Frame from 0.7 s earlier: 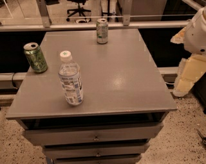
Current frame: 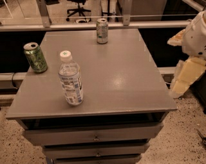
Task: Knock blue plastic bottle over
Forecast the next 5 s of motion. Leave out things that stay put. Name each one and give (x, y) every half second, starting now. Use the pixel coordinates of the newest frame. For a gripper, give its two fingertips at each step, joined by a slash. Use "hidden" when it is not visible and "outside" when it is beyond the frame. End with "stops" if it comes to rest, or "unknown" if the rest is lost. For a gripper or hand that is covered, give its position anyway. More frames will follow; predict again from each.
clear plastic water bottle: (71, 80) (71, 80) (71, 80) (71, 80) (71, 80) (71, 80) (71, 80) (71, 79) (72, 76) (76, 66) (80, 52)
robot gripper: (173, 95)/(168, 43) (149, 95)/(149, 45) (125, 94)/(130, 48) (110, 94)/(117, 50) (101, 94)/(110, 50) (85, 96)/(97, 51) (70, 99)/(83, 54) (60, 98)/(73, 59) (61, 89)/(71, 63) (66, 77)/(75, 58) (72, 64)/(79, 46)

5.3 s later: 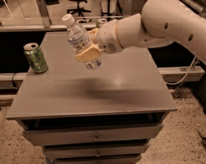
clear plastic water bottle: (83, 44) (92, 49) (101, 55) (107, 59) (105, 60) (103, 61) (103, 61) (103, 62) stops
robot gripper: (76, 57)/(81, 38) (86, 61)/(90, 44) (96, 65)/(100, 50) (102, 69)/(105, 54) (100, 70)/(103, 55) (98, 72)/(102, 53) (95, 77)/(102, 47) (97, 76)/(105, 43) (105, 75)/(114, 37) (122, 77)/(130, 33) (141, 82)/(141, 31)

